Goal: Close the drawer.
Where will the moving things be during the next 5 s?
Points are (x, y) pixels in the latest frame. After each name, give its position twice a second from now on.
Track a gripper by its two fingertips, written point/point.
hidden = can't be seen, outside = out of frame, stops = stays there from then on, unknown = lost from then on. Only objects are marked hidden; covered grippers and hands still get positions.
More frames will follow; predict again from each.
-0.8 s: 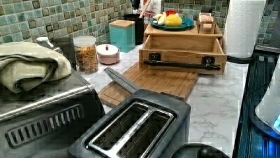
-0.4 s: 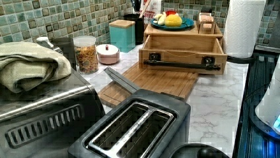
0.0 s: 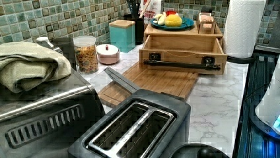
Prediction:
wooden drawer with black handle: (182, 54) (182, 54) (182, 54) (182, 54) (182, 54) (182, 54) (182, 54) (183, 53) (183, 51) (183, 46) (183, 41)
robot gripper: (135, 18)/(137, 17) (142, 25)/(144, 25) (153, 32)/(156, 32) (153, 42)/(155, 41) (154, 52)/(157, 51) (160, 62)/(163, 62) (165, 72)/(168, 72) (168, 73)/(171, 73) (171, 69)/(174, 69) (174, 61)/(176, 60) (175, 53)/(177, 52)

